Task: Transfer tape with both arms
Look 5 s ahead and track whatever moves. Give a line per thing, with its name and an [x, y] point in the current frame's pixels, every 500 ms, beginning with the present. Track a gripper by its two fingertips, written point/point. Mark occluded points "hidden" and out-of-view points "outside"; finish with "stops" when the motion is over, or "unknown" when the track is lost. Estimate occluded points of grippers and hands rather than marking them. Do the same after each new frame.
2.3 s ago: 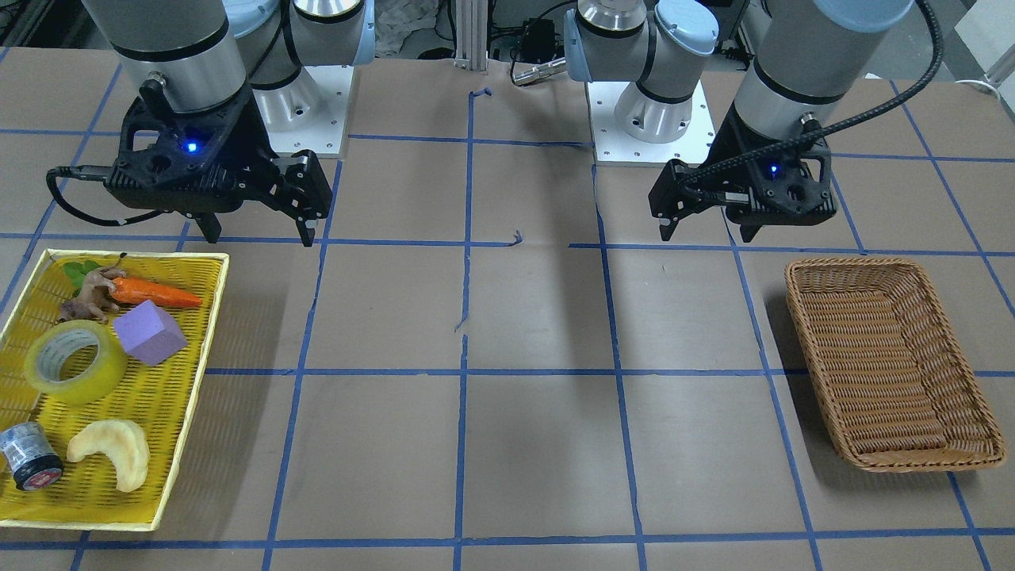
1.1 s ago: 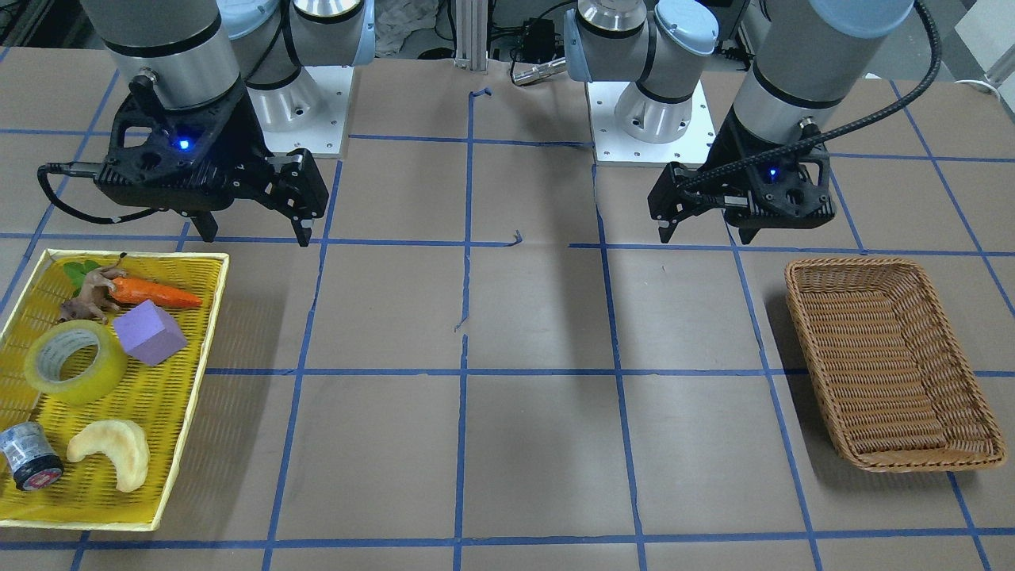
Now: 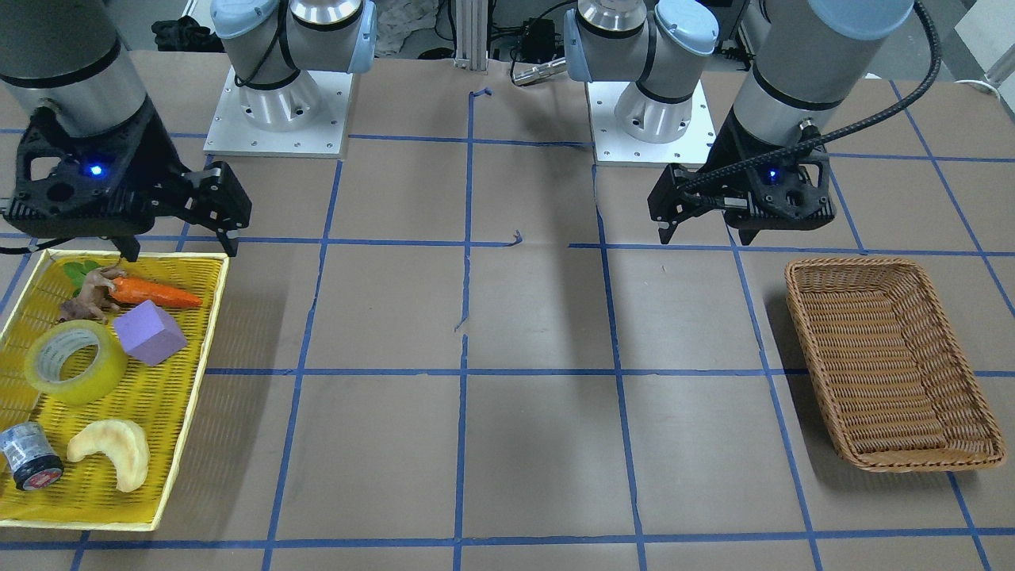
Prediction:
yellow tape roll: [76, 362] [76, 362] [76, 362] [77, 362] [81, 362] [85, 363] [118, 375] [172, 396] [262, 397] [378, 384] [495, 370]
robot's right gripper: [233, 250]/[141, 254] [162, 267]/[69, 286] [105, 300]/[20, 334] [70, 346]/outside [71, 365]/[8, 408] [75, 372]/[42, 395] [23, 386]/[7, 396] [55, 409]/[36, 419] [297, 422]/[280, 427] [435, 404]/[420, 407] [493, 375]/[480, 379]

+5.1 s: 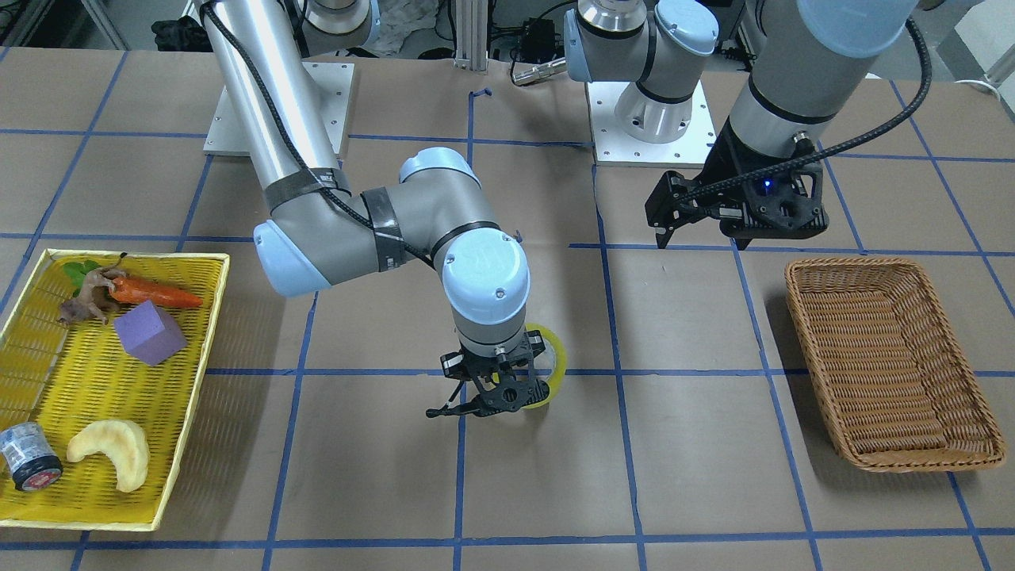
yellow tape roll: [528, 366] [510, 391] [492, 421] [475, 462] [465, 480] [460, 482] [460, 482] [460, 482] [460, 482] [460, 482] [492, 480]
robot's left gripper: [735, 243]/[663, 242] [734, 244]/[662, 243] [733, 244]/[661, 243] [733, 244]/[661, 243] [733, 244]/[661, 243] [741, 275]/[670, 276] [705, 390]/[636, 391] [593, 459]/[528, 458] [543, 490]/[481, 489] [511, 488]/[452, 488] [489, 492]/[466, 492]
robot's right gripper: [505, 369]/[491, 372] [505, 372]/[492, 376] [468, 437]/[453, 441] [445, 483]/[429, 488] [448, 480]/[402, 493] [422, 408]/[345, 426] [301, 298]/[214, 302] [287, 232]/[204, 232] stops

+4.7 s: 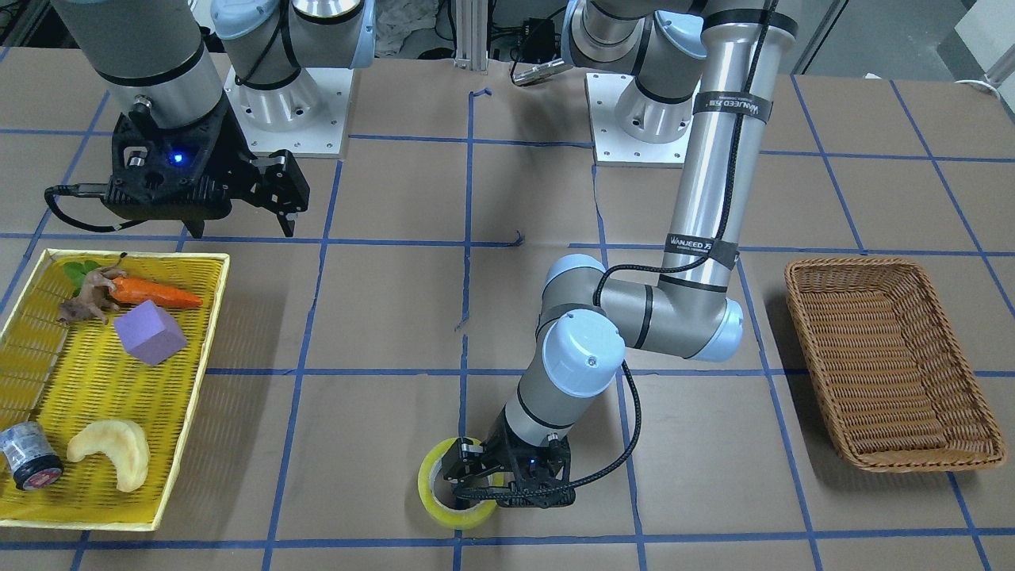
yellow tape roll: [460, 482] [515, 478] [571, 474] [669, 446] [825, 387] [903, 353] [884, 351] stops
robot's left gripper: [504, 488]/[453, 488] [485, 493]/[470, 493] [572, 483]/[555, 484] [817, 433]/[799, 434] [949, 369]/[934, 368] [923, 356]/[909, 355] [939, 355]/[898, 353] [937, 305]/[879, 312] [827, 245]/[757, 255] [709, 239]/[634, 237] [701, 240]/[626, 233]

